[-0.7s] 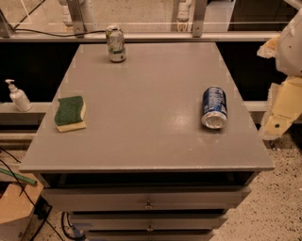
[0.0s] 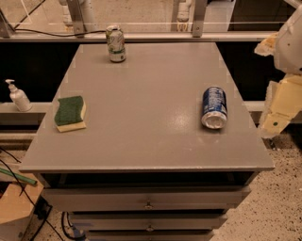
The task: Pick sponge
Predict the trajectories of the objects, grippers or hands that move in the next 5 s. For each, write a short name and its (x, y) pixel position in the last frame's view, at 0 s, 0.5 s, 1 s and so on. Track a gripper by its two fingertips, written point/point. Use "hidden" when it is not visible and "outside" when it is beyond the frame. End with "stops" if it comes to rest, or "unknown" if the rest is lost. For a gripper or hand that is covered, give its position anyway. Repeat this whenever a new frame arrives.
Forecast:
robot gripper: (264, 135)/(255, 51) (235, 129)/(226, 49) (224, 128)/(214, 49) (213, 127)/(201, 48) (182, 124)/(166, 42) (151, 124)/(132, 44) (134, 122)/(112, 47) (127, 124)/(108, 49) (109, 125)/(91, 54) (93, 125)/(77, 59) (85, 126)/(71, 66)

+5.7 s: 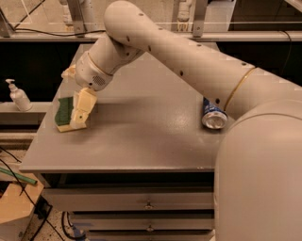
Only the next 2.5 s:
green and yellow sponge: (71, 113) (71, 113) (71, 114) (73, 109) (83, 84) (91, 64)
robot gripper: (75, 127)/(62, 76) (71, 131)/(60, 88) (66, 132)/(59, 95) (63, 125)/(60, 92) (73, 102)/(68, 63) (83, 84)/(76, 41)

